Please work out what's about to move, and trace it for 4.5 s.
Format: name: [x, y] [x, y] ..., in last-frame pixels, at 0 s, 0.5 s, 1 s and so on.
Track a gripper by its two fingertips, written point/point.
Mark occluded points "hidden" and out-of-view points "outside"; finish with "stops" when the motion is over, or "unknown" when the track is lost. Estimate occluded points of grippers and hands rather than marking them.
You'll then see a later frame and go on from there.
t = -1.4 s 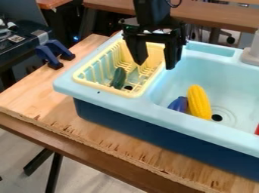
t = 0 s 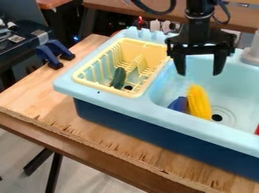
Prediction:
yellow toy corn: [200, 104] [200, 104] [197, 105] [196, 105] [199, 107] [205, 103] [236, 78] [254, 99] [257, 106] [257, 112]
black robot gripper: [183, 75]/[216, 75] [192, 85]/[225, 87] [188, 92]/[220, 96] [185, 97]/[217, 102] [190, 100]/[214, 105] [197, 96]/[220, 101] [228, 69]/[251, 72] [245, 90]/[257, 94] [249, 98]/[257, 103] [253, 105]/[257, 110]

